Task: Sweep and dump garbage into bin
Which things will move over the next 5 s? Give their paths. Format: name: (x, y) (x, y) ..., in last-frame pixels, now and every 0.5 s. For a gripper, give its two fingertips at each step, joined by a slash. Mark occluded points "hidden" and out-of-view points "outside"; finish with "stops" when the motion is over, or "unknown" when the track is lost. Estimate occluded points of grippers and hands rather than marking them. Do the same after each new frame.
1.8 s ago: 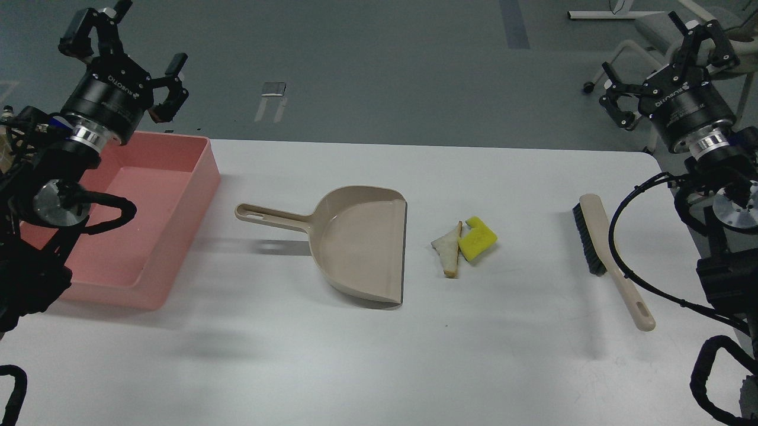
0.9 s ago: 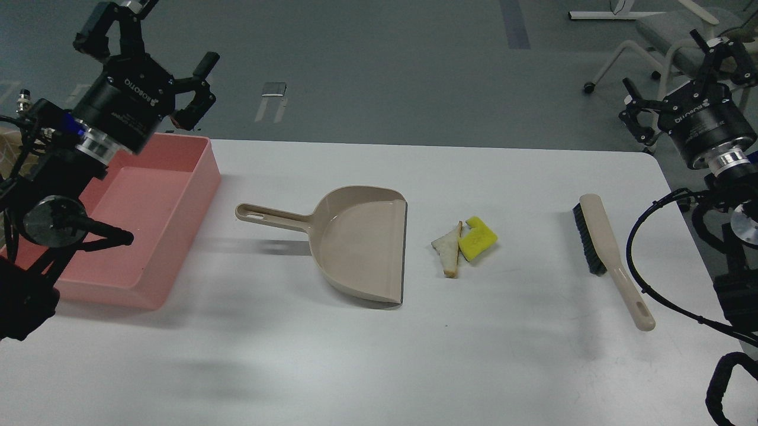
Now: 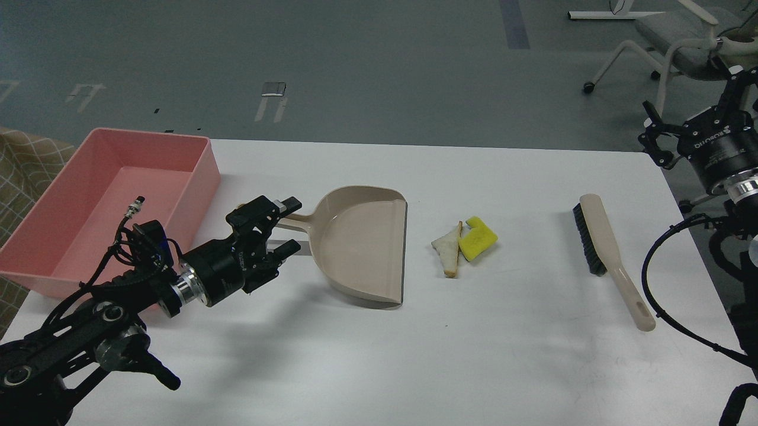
beige dustpan: (346, 240) (346, 240) (346, 240) (346, 240) (345, 241) (345, 242) (343, 248) (340, 237) (347, 224) (350, 218) (347, 218)
robot's left gripper: (297, 203)/(297, 241) (278, 195)/(275, 227) (276, 204)/(272, 235) (274, 201)/(270, 230) (259, 196)/(256, 216) (262, 202)/(261, 212) (266, 200)/(266, 200) (262, 185)/(262, 185) (265, 169)/(265, 169) stops
robot's right gripper: (718, 59)/(651, 99) (747, 60)/(677, 99) (747, 55)/(676, 95) (745, 63)/(675, 103) (744, 69)/(675, 109) (744, 70)/(675, 109) (757, 67)/(686, 106) outside (728, 165)/(754, 201) (634, 252)/(671, 271) (607, 280)/(641, 291)

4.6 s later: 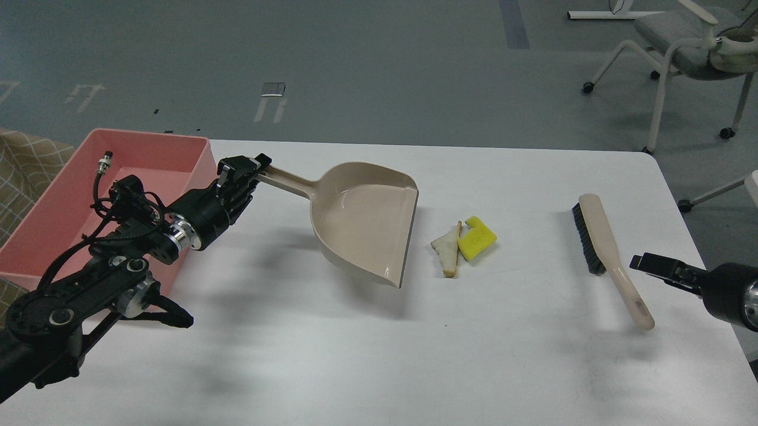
beige dustpan: (349, 218) (347, 218) (347, 218) (346, 219) (349, 224) (351, 230) (355, 236) (356, 238) (357, 238) (358, 237) (355, 232)
beige hand brush with black bristles: (609, 254) (608, 254) (604, 254) (594, 252) (562, 254) (529, 256) (484, 257) (423, 244) (417, 219) (479, 236) (459, 268)
yellow sponge piece: (477, 239) (477, 239) (477, 239) (477, 239) (476, 239) (475, 239) (446, 239) (400, 235) (365, 251) (370, 250) (366, 245)
triangular bread slice: (449, 250) (449, 250) (449, 250) (449, 250) (448, 250) (448, 250) (434, 246) (426, 237) (409, 253) (413, 253) (408, 246)
robot's left gripper: (265, 164)/(265, 164) (262, 164)/(262, 164) (261, 164)/(261, 164) (262, 167)/(262, 167) (266, 179)/(266, 179) (267, 181)/(267, 181) (277, 187)/(277, 187) stops
robot's right gripper: (631, 264)/(669, 282) (602, 277)/(634, 287) (602, 280)/(610, 282) (600, 276)/(600, 276) (546, 273)/(546, 273) (530, 282)/(530, 282) (497, 296)/(497, 296) (430, 273)/(430, 273) (418, 232)/(418, 232) (492, 257)/(492, 257) (446, 295)/(446, 295)

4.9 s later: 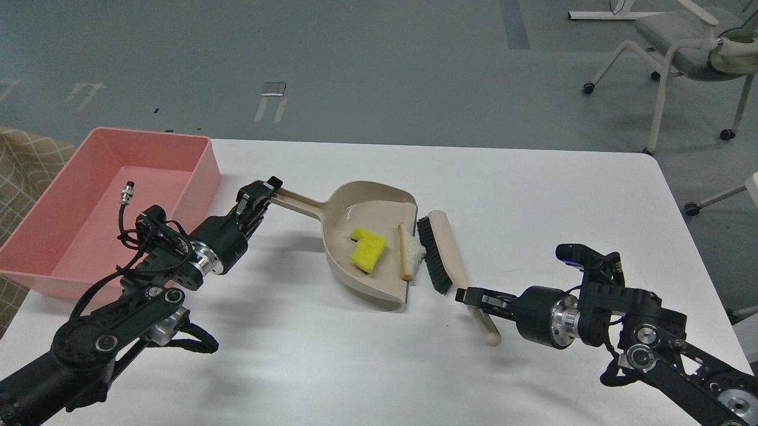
beige dustpan: (355, 235) (354, 213) (354, 191) (344, 157) (207, 113) (117, 120) (79, 140) (77, 155) (75, 168) (147, 147) (271, 186)
beige hand brush with black bristles: (452, 271) (490, 252) (529, 233) (567, 227) (578, 225) (582, 221) (583, 217) (585, 216) (586, 215) (608, 212) (638, 221)
yellow sponge piece: (367, 248) (363, 229) (359, 210) (345, 176) (213, 139) (124, 148) (93, 176) (116, 211) (137, 246) stops
triangular bread slice: (410, 251) (398, 220) (386, 190) (367, 148) (228, 106) (138, 115) (114, 139) (148, 160) (180, 182) (181, 191) (181, 191)
robot's left gripper: (277, 185)/(277, 185) (280, 185)/(280, 185) (288, 178)/(288, 178) (243, 122)/(243, 122) (74, 72)/(74, 72) outside outside outside outside outside (247, 129)/(247, 129)
robot's right gripper: (459, 300)/(459, 300) (410, 269)/(410, 269) (491, 218)/(491, 218) (572, 253)/(572, 253) (582, 253)/(582, 253) (583, 246)/(583, 246) (584, 243)/(584, 243) (584, 242)/(584, 242) (587, 240)/(587, 240) (627, 227)/(627, 227) (672, 242)/(672, 242)

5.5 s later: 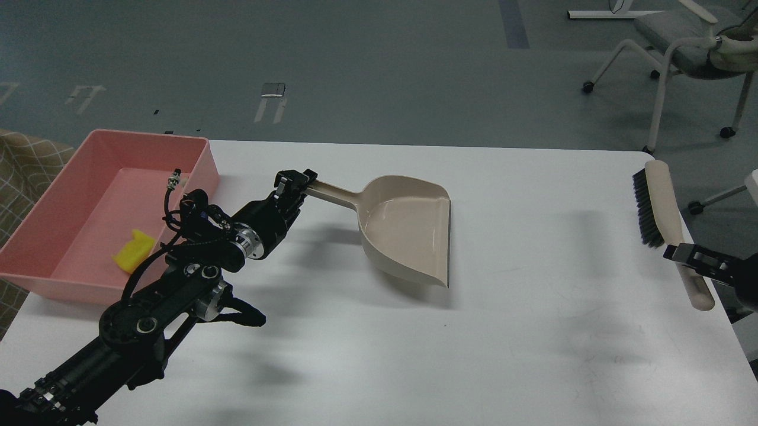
beige dustpan: (390, 224) (381, 224) (368, 222) (360, 222) stops
beige hand brush with black bristles: (667, 230) (657, 242) (645, 256) (634, 266) (620, 271) (604, 277) stops
robot's left gripper: (311, 179)/(311, 179) (293, 199)/(293, 199) (284, 186)/(284, 189) (272, 172)/(268, 201) (248, 162)/(249, 201) (244, 149)/(247, 189) (212, 100)/(219, 143) (161, 60)/(186, 108) (137, 52)/(180, 95) (123, 19)/(176, 63) (112, 6)/(168, 53)
robot's right gripper: (671, 254)/(671, 254) (657, 287)/(657, 287) (648, 290)/(648, 290) (637, 291)/(640, 292) (625, 288)/(641, 296) (623, 280)/(652, 295) (699, 136)/(716, 176) (643, 68)/(614, 119) (630, 23)/(579, 74) (632, 8)/(579, 61) outside/(584, 43)

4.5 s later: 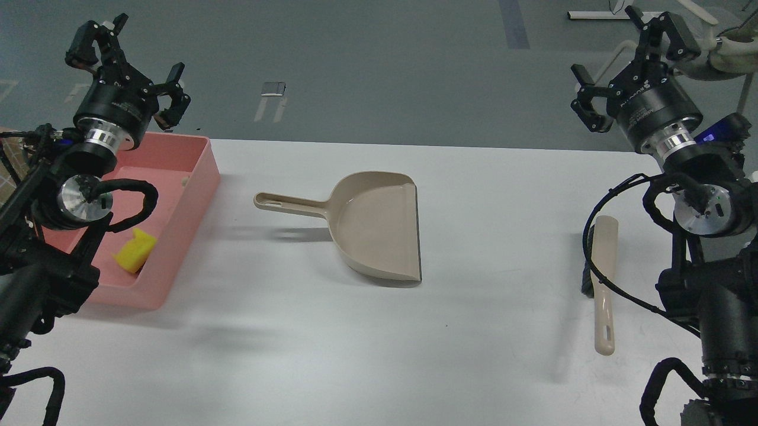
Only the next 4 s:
robot's left gripper: (123, 18)/(176, 63) (110, 2)/(166, 49) outside/(164, 45) outside/(159, 36) outside/(150, 31) outside/(150, 33) outside/(152, 31) outside/(167, 19) outside/(176, 26)
robot's right gripper: (632, 7)/(579, 60) outside/(584, 43) outside/(588, 39) outside/(590, 34) outside/(590, 50) outside/(592, 53) (654, 9)/(595, 60) stops

